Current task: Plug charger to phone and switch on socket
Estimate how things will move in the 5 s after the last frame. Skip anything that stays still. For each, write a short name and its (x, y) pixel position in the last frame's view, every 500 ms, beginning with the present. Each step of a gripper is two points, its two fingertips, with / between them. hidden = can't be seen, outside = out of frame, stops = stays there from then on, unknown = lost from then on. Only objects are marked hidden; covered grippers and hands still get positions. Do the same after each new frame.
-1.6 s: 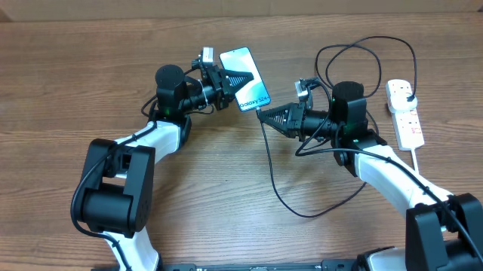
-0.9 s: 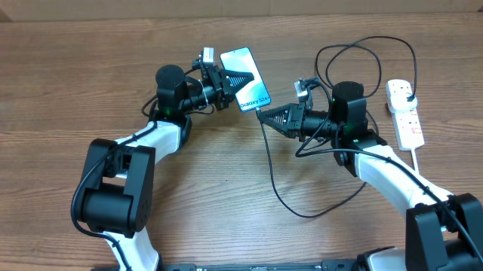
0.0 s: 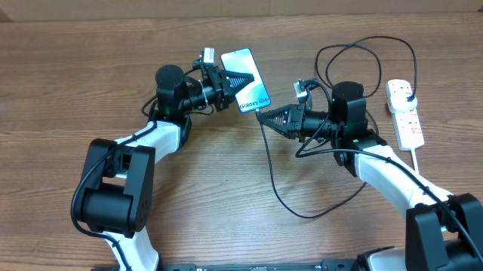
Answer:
black charging cable: (341, 114) (341, 114) (341, 114) (341, 115) (340, 115) (340, 115) (340, 115) (341, 116) (341, 117) (342, 118) (345, 125)
robot's right gripper: (261, 117)/(261, 117) (261, 118)/(261, 118) (261, 119)/(261, 119) (260, 122)/(260, 122) (260, 121)/(260, 121) (260, 120)/(260, 120) (260, 119)/(260, 119) (261, 117)/(261, 117) (261, 117)/(261, 117) (265, 122)/(265, 122) (277, 141)/(279, 141)

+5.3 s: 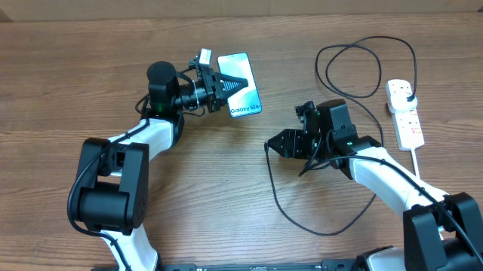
Galaxy S24+ phone: (239, 85) (227, 83) (221, 81) (220, 81) (220, 81) (225, 78) (229, 76) (231, 78) (233, 82) (235, 85) (235, 85)
black charging cable: (344, 126) (344, 126) (344, 126) (345, 126) (344, 123) (339, 118) (337, 115) stops
robot's left gripper: (246, 83)/(246, 82) (232, 80)/(232, 79) (227, 79)/(227, 78) (227, 78)/(227, 78) (227, 78)/(227, 78) (229, 74)/(229, 74) (235, 73)/(235, 72) (237, 80)/(237, 80) (238, 82)/(238, 81) stops
robot's right gripper: (271, 143)/(284, 144) (257, 155)/(278, 151) (263, 158)/(279, 153) (268, 152)/(270, 152) (259, 151)/(259, 151) (248, 131)/(248, 131) (244, 129)/(244, 129) (248, 123)/(248, 123) stops

